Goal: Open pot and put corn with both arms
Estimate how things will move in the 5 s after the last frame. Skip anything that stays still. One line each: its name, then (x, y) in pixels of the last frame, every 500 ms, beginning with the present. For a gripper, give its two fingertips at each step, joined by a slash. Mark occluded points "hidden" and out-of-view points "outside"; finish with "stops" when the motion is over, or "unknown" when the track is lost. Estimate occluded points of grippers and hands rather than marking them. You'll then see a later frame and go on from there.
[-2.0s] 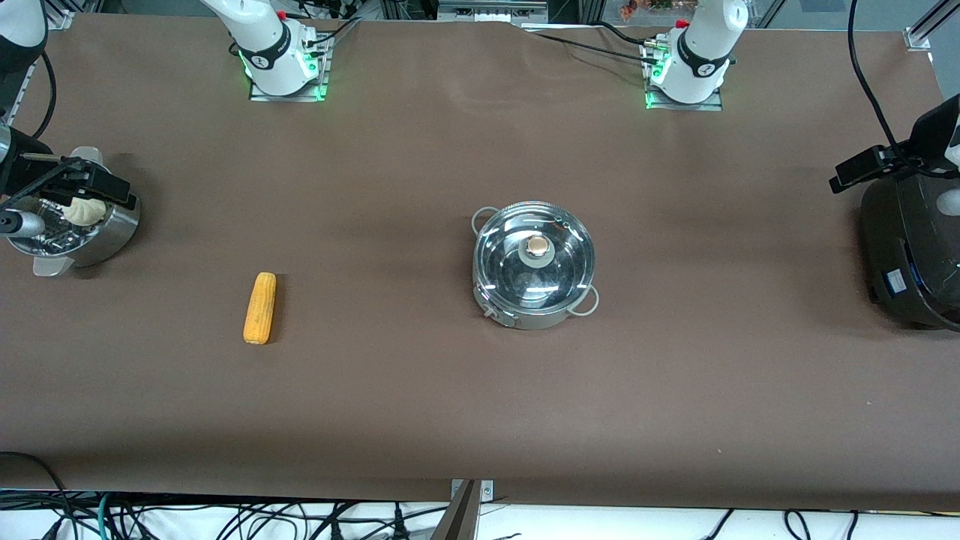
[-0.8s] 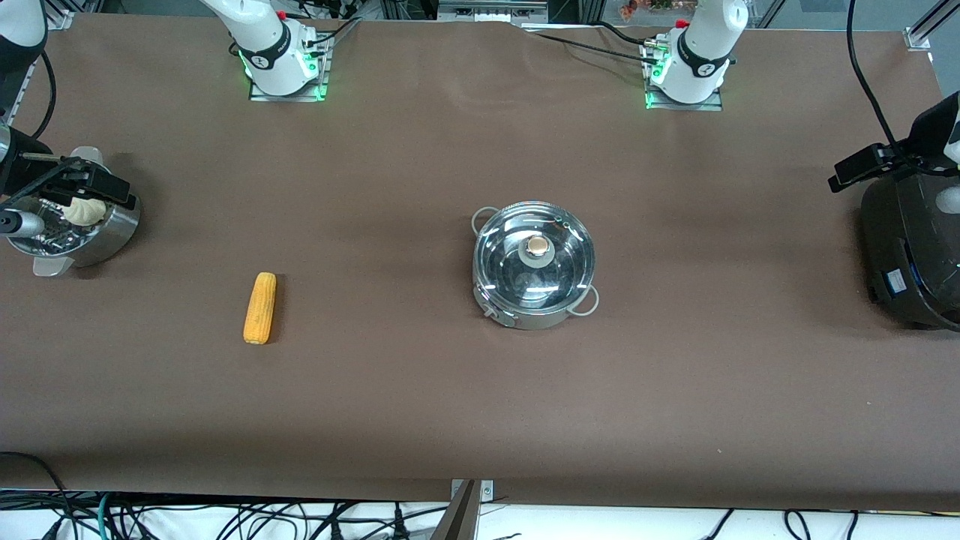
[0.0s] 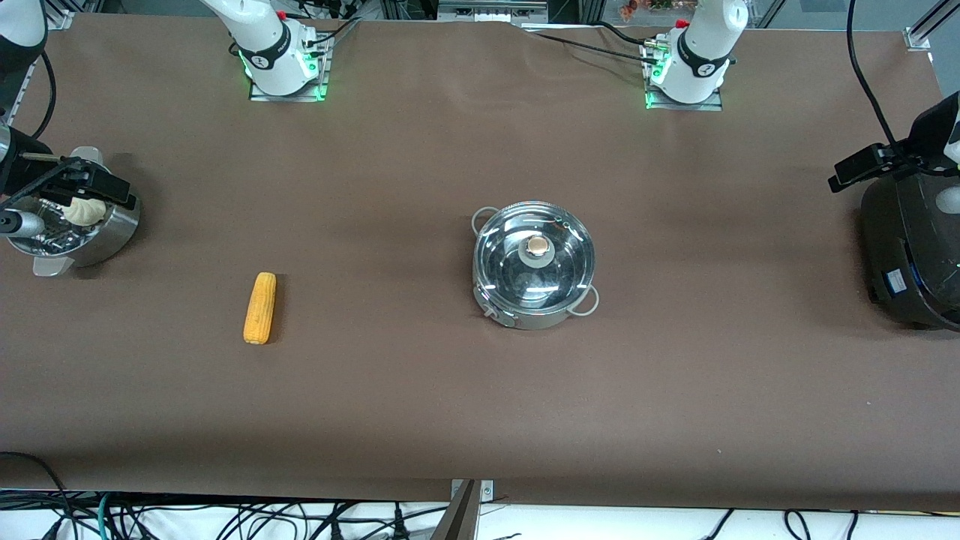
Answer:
robot's left gripper: (833, 185)/(892, 175) (833, 185)/(892, 175) (833, 185)/(892, 175) (827, 189)/(885, 179) (786, 194)/(842, 183) (692, 200)/(746, 189) (582, 202)/(632, 190) (534, 229)/(581, 221) (519, 245)/(565, 241) (513, 249)/(558, 247) (512, 250)/(556, 247)
robot's right gripper: (72, 200)/(130, 204) (72, 200)/(130, 204) (70, 201)/(128, 205) (95, 226)/(149, 230) (141, 266)/(190, 269) (189, 298)/(234, 299) (212, 306)/(253, 306) (230, 314)/(269, 314) (237, 317)/(276, 317) stops

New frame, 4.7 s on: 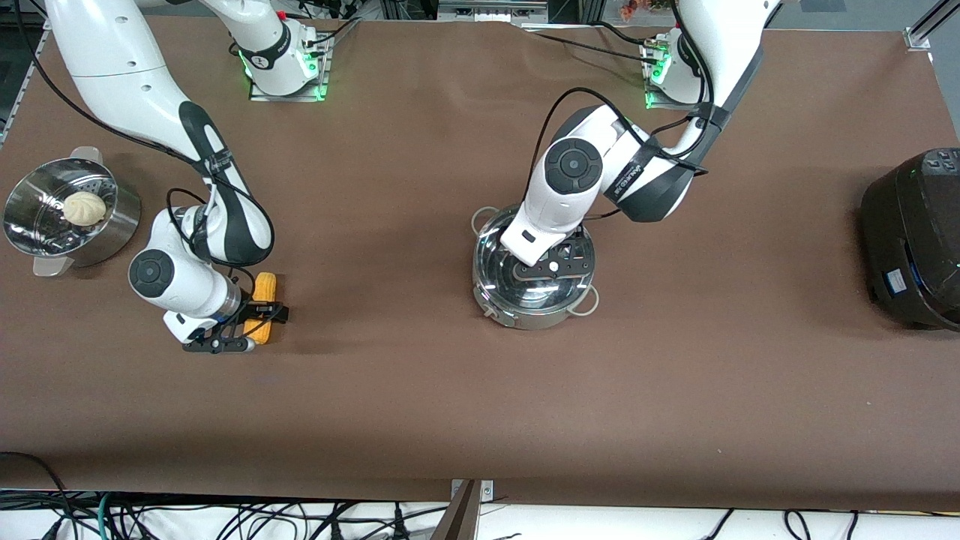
yellow corn cob: (261, 307) (259, 307) (258, 307) (257, 307) (255, 305) (249, 293) (292, 263) (395, 232) (459, 231) (518, 230) (527, 239)
glass pot lid with knob: (535, 255) (535, 255) (535, 255) (535, 255) (544, 254) (586, 248) (659, 244) (718, 248) (736, 258) (748, 268) (731, 271)
robot's left gripper: (512, 250)/(556, 247) (514, 250)/(554, 248) (522, 250)/(547, 249) (523, 250)/(547, 249) (531, 247)/(555, 246) (573, 240)/(598, 237) (652, 237)/(679, 236) (716, 241)/(743, 243) (761, 254)/(786, 260) (745, 260)/(768, 266) (730, 262)/(752, 268)
robot's right gripper: (242, 318)/(281, 318) (239, 315)/(277, 315) (235, 310)/(273, 311) (249, 308)/(268, 309) (252, 306)/(268, 306) (236, 296)/(251, 296) (289, 267)/(305, 265) (389, 239)/(405, 235) (471, 235)/(487, 234) (509, 231)/(525, 231) (517, 240)/(532, 239)

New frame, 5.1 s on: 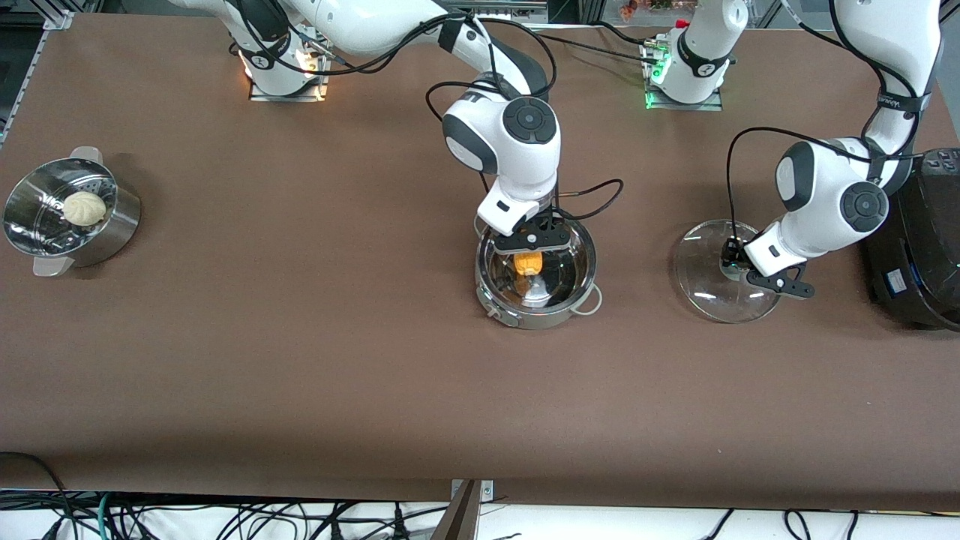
yellow corn cob: (528, 241) (533, 245) (535, 248) (532, 255) (530, 262) stops
robot's left gripper: (727, 263)/(749, 268) (720, 269)/(741, 274) (718, 269)/(739, 274) (714, 267)/(748, 276) (728, 264)/(769, 271) (769, 246)/(813, 252) (820, 209)/(876, 210) (850, 188)/(913, 187) (848, 204)/(917, 198) (835, 198)/(903, 193) (836, 199)/(902, 193)
robot's right gripper: (517, 242)/(532, 241) (521, 246)/(535, 244) (525, 246)/(539, 245) (518, 250)/(541, 247) (510, 251)/(547, 245) (480, 270)/(524, 263) (356, 296)/(408, 293) (230, 308)/(284, 313) (100, 276)/(160, 286) (86, 214)/(144, 226) (61, 188)/(118, 205)

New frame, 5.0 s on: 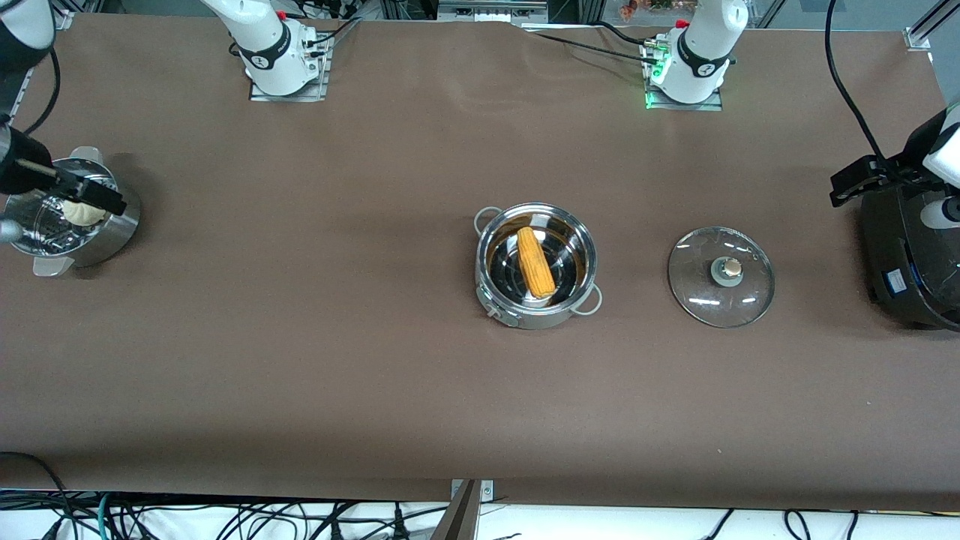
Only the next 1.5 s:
robot's right gripper: (63, 191)/(120, 209) (78, 169)/(136, 179) (67, 175)/(126, 176) (69, 175)/(128, 176)

